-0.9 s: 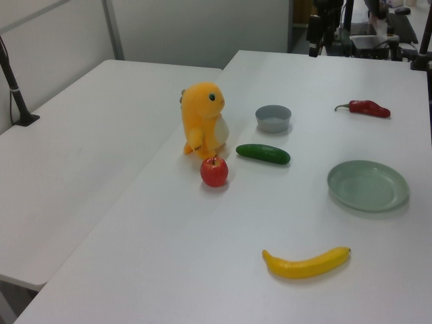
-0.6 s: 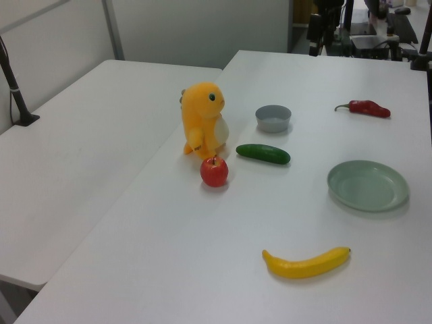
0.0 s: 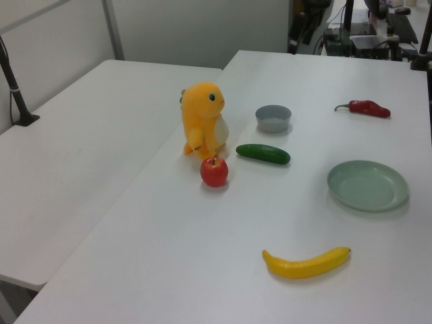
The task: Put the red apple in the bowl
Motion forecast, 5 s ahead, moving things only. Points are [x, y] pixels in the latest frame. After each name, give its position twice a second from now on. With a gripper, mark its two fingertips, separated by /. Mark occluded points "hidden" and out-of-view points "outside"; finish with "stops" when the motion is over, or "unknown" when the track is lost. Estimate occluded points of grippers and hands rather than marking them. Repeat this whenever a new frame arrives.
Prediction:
red apple: [214, 171] [214, 171] [214, 171] [214, 171] [214, 171] [214, 171] [214, 171] [210, 157] [226, 125] [260, 94] [274, 90]
gripper: [306, 45]/[293, 55] [274, 67]/[258, 75] [244, 110]/[226, 119] [230, 138]/[212, 150] [224, 149]/[207, 163] [221, 155]/[205, 169] [221, 164]/[208, 178] [216, 158]/[204, 169] [223, 119]/[211, 129] [267, 83]/[259, 95] [290, 72]/[281, 82]

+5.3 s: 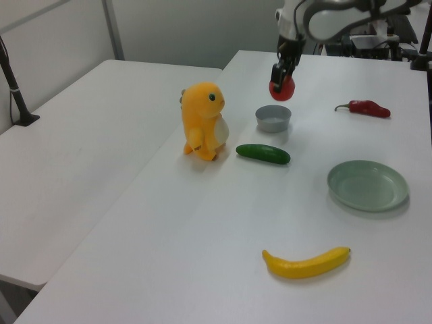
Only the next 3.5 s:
red apple: [281, 88] [271, 105] [276, 112] [274, 112] stops
gripper: [286, 83]/[277, 93] [276, 100]/[266, 110] [276, 97]/[263, 110] [286, 71]/[272, 84] [306, 61]/[294, 73] [317, 52]/[304, 62] [317, 57]/[304, 68] [317, 57]/[304, 68]

